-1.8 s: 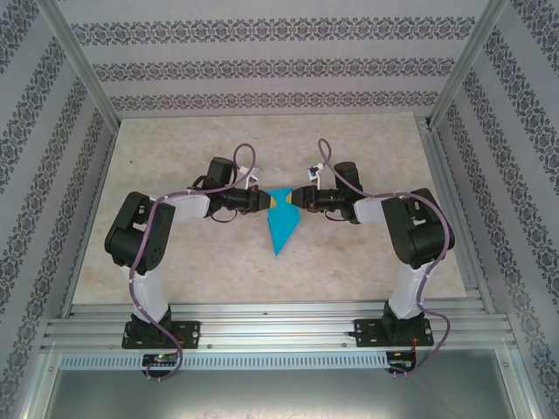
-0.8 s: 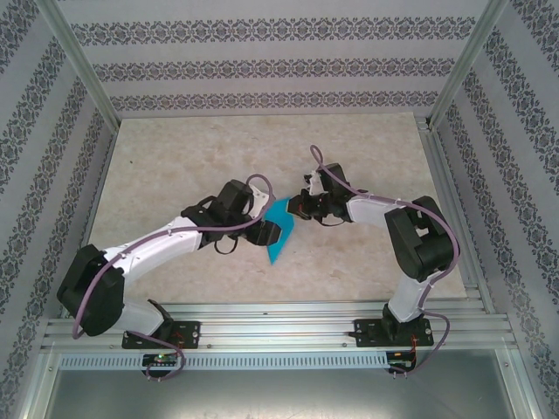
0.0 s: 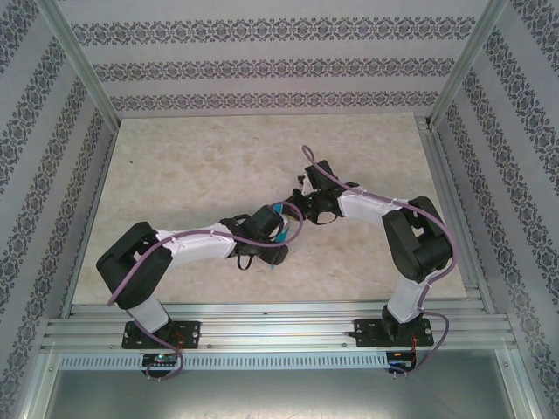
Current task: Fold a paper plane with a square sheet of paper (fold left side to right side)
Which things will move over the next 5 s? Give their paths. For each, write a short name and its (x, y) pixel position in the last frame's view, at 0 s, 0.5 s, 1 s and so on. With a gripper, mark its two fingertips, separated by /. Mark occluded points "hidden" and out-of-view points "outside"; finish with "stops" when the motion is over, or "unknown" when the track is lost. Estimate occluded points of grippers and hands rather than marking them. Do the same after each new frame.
robot's left gripper: (267, 246)/(281, 254) (270, 248)/(277, 252) (275, 251)/(277, 252) (271, 247)/(271, 247) (271, 242)/(271, 242) (272, 246)/(272, 246) (270, 244)/(270, 244) (269, 244)/(270, 244) (261, 241)/(266, 239) (260, 222)/(265, 220) (264, 220)/(267, 218)
robot's right gripper: (282, 214)/(282, 214) (283, 216)/(284, 217) (292, 202)/(301, 206) (299, 211)/(306, 214) (275, 219)/(280, 221) (271, 222)/(275, 224) (270, 222)/(275, 224) stops

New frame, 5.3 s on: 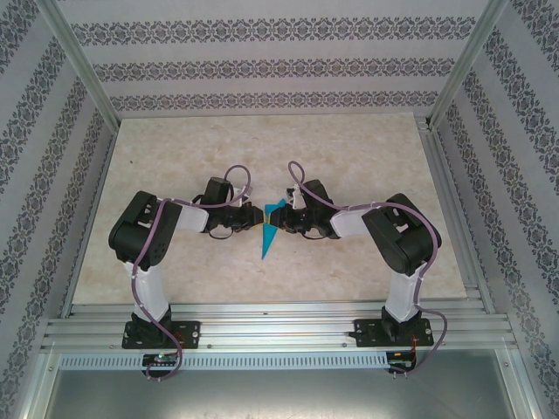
robot's right gripper: (267, 222)/(271, 224) (268, 223)/(272, 225) (270, 224)/(274, 226) (266, 227)/(269, 228) (264, 228)/(267, 230) (262, 228)/(265, 230) (262, 227)/(265, 229) (280, 202)/(286, 205) (276, 200)/(287, 204) (274, 206)/(287, 212) (273, 207)/(285, 212)

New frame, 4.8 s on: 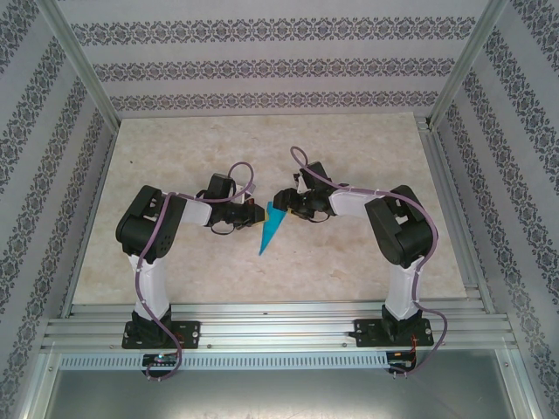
robot's left gripper: (267, 219)/(267, 219) (267, 219)/(267, 219) (267, 219)/(267, 219) (264, 217)/(264, 217) (264, 217)/(265, 217) (265, 217)/(265, 217) (265, 217)/(265, 217) (265, 217)/(266, 217) (265, 217)/(266, 216) (245, 230)/(250, 227) (266, 229)/(268, 229)
robot's right gripper: (274, 207)/(287, 212) (272, 207)/(285, 212) (270, 205)/(282, 210) (269, 205)/(282, 211) (269, 205)/(282, 210) (279, 206)/(285, 209) (267, 220)/(272, 222) stops

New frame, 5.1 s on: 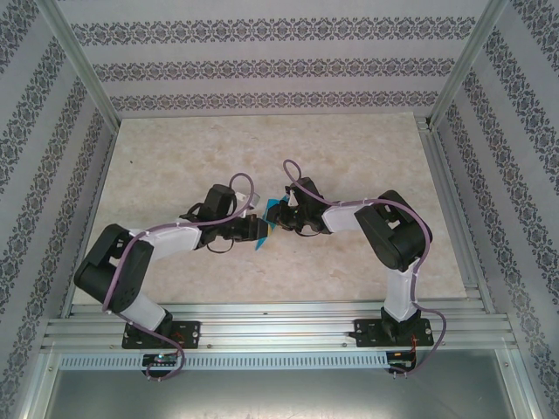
blue folded paper: (271, 216) (271, 216) (271, 216) (271, 215) (272, 215) (272, 215) (275, 211) (284, 201) stops
robot's left gripper: (270, 233)/(271, 233) (268, 240)/(270, 239) (266, 238)/(268, 238) (264, 239)/(266, 238) (265, 238)/(265, 238) (265, 238)/(265, 238) (265, 238)/(265, 238) (265, 238)/(265, 238) (261, 238)/(261, 238) (277, 217)/(278, 217) (279, 217)/(281, 217)
robot's right gripper: (266, 219)/(271, 221) (266, 219)/(270, 222) (266, 219)/(271, 222) (267, 219)/(271, 221) (269, 217)/(272, 218) (264, 223)/(267, 224) (269, 220)/(272, 220) (284, 203)/(287, 204) stops

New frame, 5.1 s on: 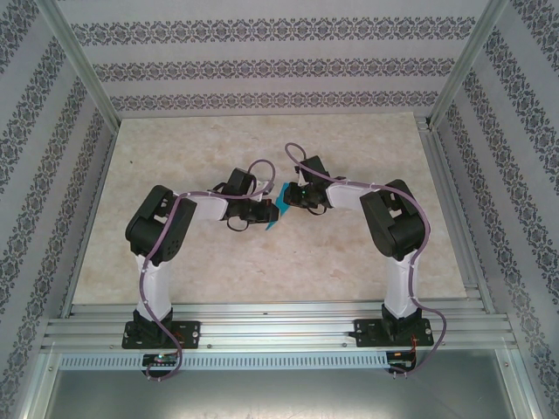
robot's left gripper: (278, 218)/(280, 218) (278, 220)/(278, 220) (277, 220)/(278, 220) (278, 220)/(278, 220) (278, 220)/(278, 220) (274, 223)/(275, 223) (270, 230)/(270, 231) (268, 231)/(269, 231) (274, 228)/(274, 228) stops
robot's right gripper: (285, 200)/(289, 201) (288, 199)/(292, 199) (300, 189)/(303, 190) (298, 183)/(302, 183) (279, 204)/(282, 205) (279, 204)/(283, 205) (279, 204)/(282, 206) (279, 204)/(282, 206) (279, 204)/(282, 205) (275, 205)/(278, 206) (275, 209)/(278, 210)

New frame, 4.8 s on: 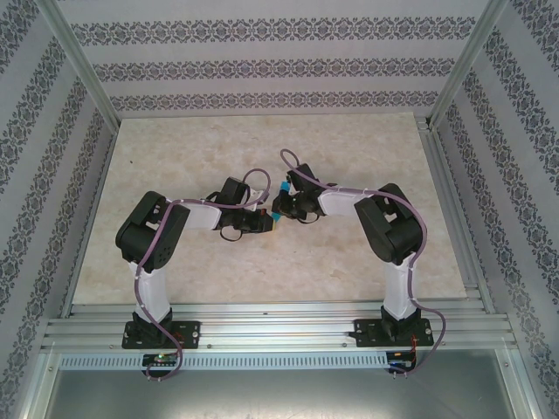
blue folded paper: (284, 199) (293, 189) (299, 187) (291, 199) (291, 200) (291, 201) (289, 205) (284, 212) (279, 219) stops
robot's left gripper: (274, 228)/(274, 228) (273, 229)/(274, 229) (273, 228)/(274, 228) (258, 222)/(264, 220) (252, 220)/(261, 218) (250, 220)/(258, 219) (242, 211)/(254, 209) (229, 206)/(245, 203) (242, 215)/(255, 210) (214, 209)/(232, 201) (209, 216)/(228, 208)
robot's right gripper: (274, 210)/(277, 212) (286, 199)/(289, 199) (294, 192)/(297, 193) (283, 204)/(288, 206) (286, 190)/(302, 193) (290, 203)/(299, 203) (291, 202)/(291, 202) (286, 215)/(286, 215) (299, 219)/(309, 218) (268, 227)/(282, 222) (273, 232)/(287, 227)

